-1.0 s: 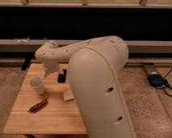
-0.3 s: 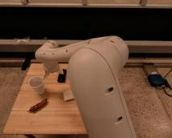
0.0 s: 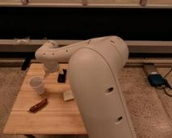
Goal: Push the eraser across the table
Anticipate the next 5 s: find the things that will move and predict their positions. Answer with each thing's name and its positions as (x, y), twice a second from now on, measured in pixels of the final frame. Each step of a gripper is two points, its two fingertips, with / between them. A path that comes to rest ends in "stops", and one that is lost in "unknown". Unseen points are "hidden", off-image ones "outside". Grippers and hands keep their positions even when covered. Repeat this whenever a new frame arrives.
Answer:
robot's right gripper: (61, 75)/(43, 81) (61, 75)/(43, 81) (61, 75)/(43, 81) (61, 75)/(43, 81) (61, 75)/(43, 81) (63, 72)/(47, 78) (63, 69)/(58, 71) (63, 67)/(62, 67) (63, 66)/(62, 66) (62, 66)/(61, 66) (62, 68)/(61, 69)

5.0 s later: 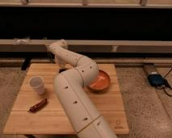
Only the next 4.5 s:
black eraser: (62, 76) hidden hidden hidden (64, 87) (64, 90) (63, 94) (63, 99) (64, 103) (64, 106)
beige rectangular block: hidden hidden hidden hidden (70, 98) (71, 100) (72, 102) (73, 103) stops
robot's right gripper: (62, 68)/(61, 69) (61, 71)/(60, 72) (61, 73)/(60, 74) (62, 76)/(61, 77) (63, 79)/(62, 80) (63, 83)/(63, 83) (63, 86)/(62, 86) (63, 90)/(62, 91) (62, 95)/(61, 96) (62, 100)/(61, 101)

